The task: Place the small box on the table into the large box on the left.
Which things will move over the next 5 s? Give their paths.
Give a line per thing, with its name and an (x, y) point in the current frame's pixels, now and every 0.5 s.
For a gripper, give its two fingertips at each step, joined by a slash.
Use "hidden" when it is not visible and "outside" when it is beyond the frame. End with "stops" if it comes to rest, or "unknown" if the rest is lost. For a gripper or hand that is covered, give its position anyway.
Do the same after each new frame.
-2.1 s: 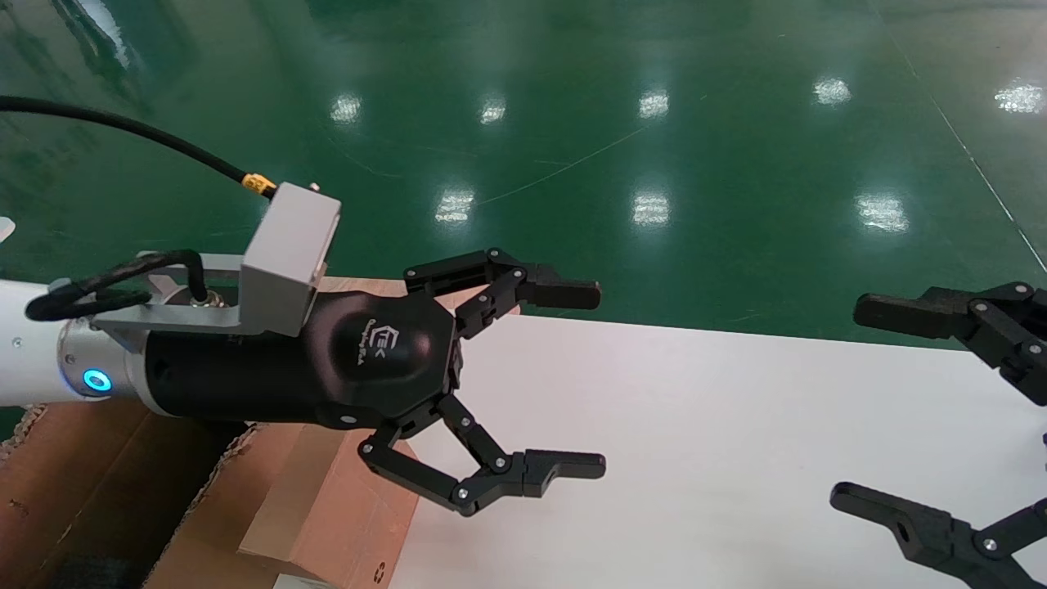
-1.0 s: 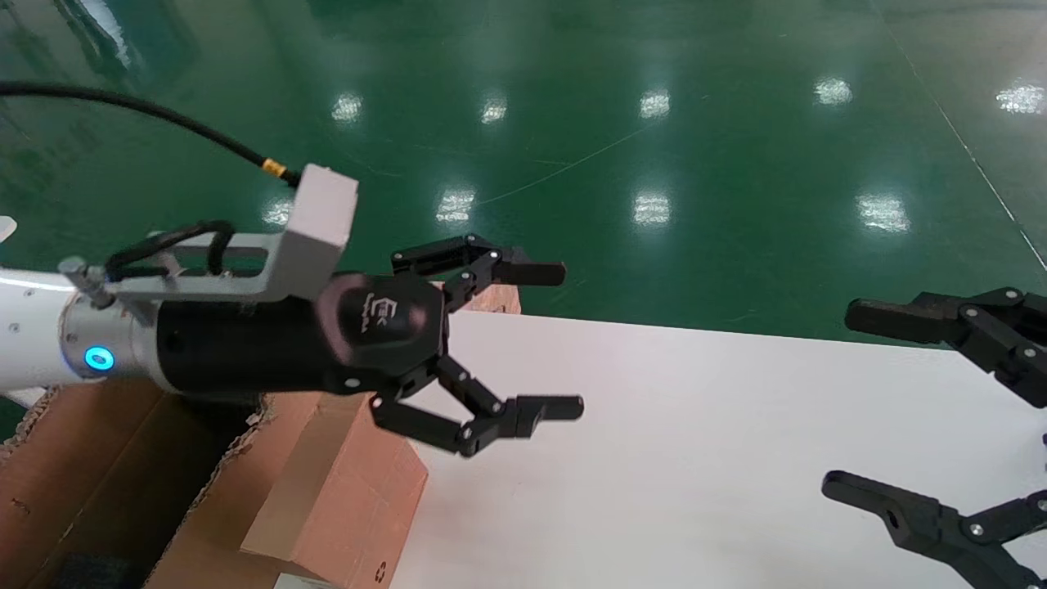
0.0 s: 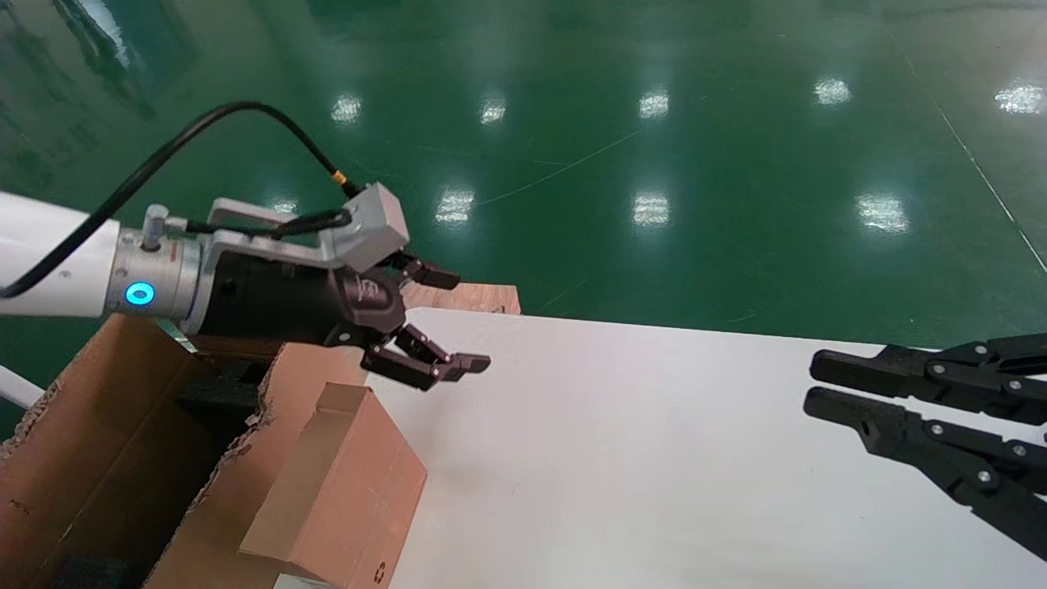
left gripper: (456, 281)/(487, 362) (419, 246)/(458, 315) (386, 267)/(427, 335) (394, 279)/(430, 324) (383, 314)/(411, 344) (349, 376)/(369, 410) (320, 418)/(340, 456) (316, 436)/(334, 476) (311, 455)/(329, 496) (314, 458)/(331, 493) (318, 461)/(332, 491)
right gripper: (815, 365)/(807, 401) (813, 376)/(810, 391) (813, 376)/(810, 391) (813, 376)/(810, 391) (813, 376)/(810, 391) (813, 376)/(810, 391) (813, 376)/(810, 391) (813, 376)/(810, 391) (813, 376)/(810, 391) (821, 358)/(811, 414) (828, 340)/(812, 438)

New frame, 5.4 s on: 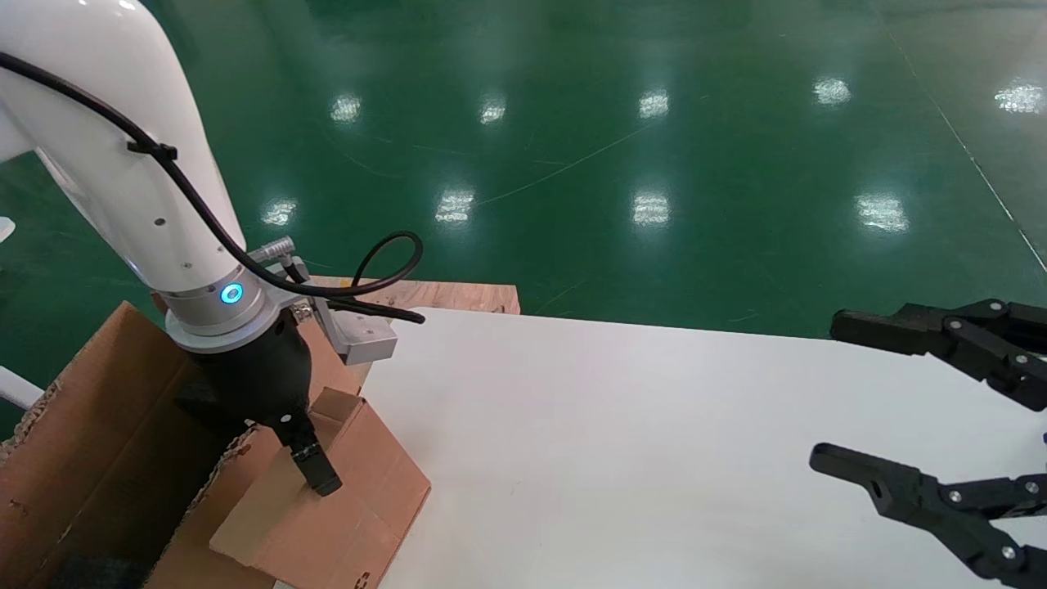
small cardboard box: (324, 497) (342, 341) (360, 185) (281, 255) (203, 326) (124, 396) (118, 408) (113, 419) (106, 430) (94, 436) (77, 449)
left gripper: (321, 463)/(334, 489) (330, 316)/(343, 336) (340, 169)/(352, 183) (257, 233)/(263, 250) (175, 298)/(175, 316) (92, 363)/(87, 383) (95, 375)/(92, 395) (99, 388)/(97, 406) (99, 398)/(99, 416) (87, 401)/(87, 419) (71, 411)/(70, 429)
right gripper: (834, 326)/(813, 456) (847, 317)/(824, 475) (859, 309)/(834, 494) stops

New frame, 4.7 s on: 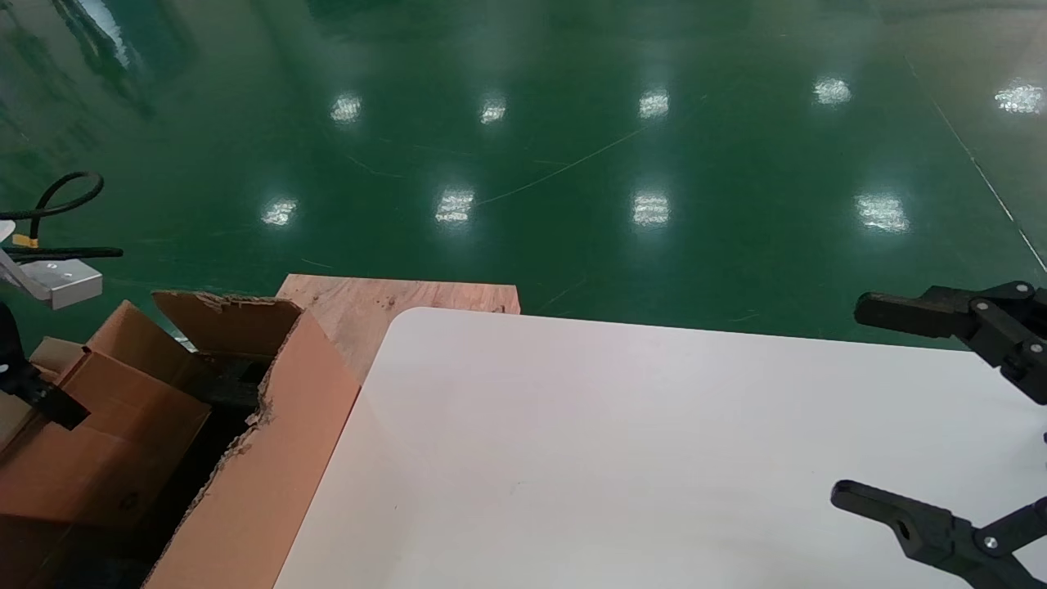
small cardboard box: (90, 438) (69, 456) (50, 481) (42, 483) (45, 477) (97, 468) (156, 483) (173, 497) stops
left gripper: (82, 402)/(82, 420) (64, 417)/(62, 435) (43, 443)/(40, 462) (34, 445)/(31, 464) (37, 437)/(34, 456) (43, 426)/(23, 464) (86, 389)/(65, 431) (190, 322)/(190, 353) (283, 295)/(299, 328) (387, 335)/(415, 389) (508, 381)/(538, 463)

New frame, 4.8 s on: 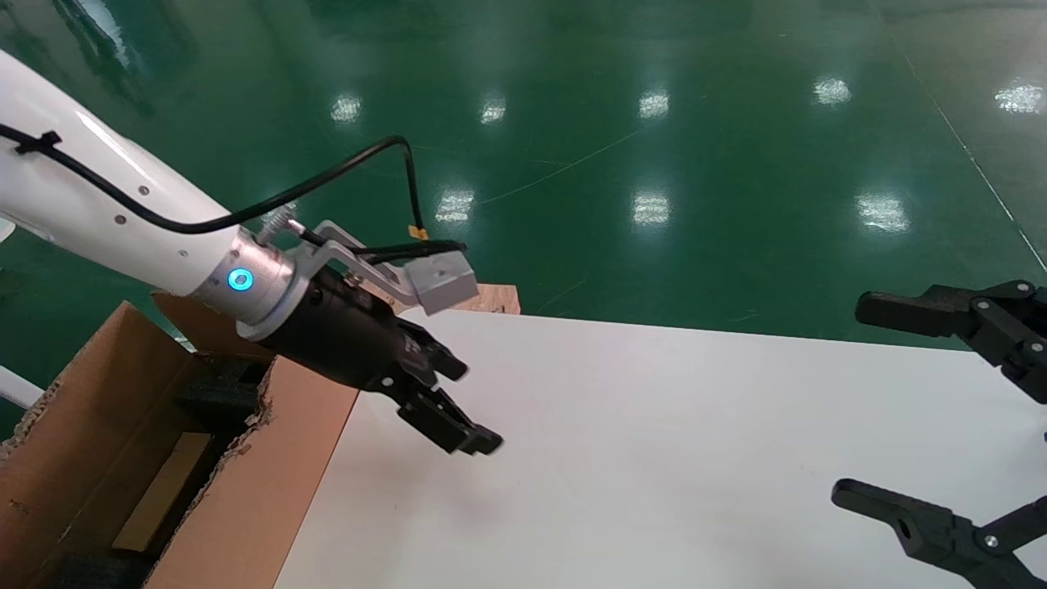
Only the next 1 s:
left gripper: (463, 371)/(499, 443) (576, 394)/(597, 492) (620, 345)/(630, 489)

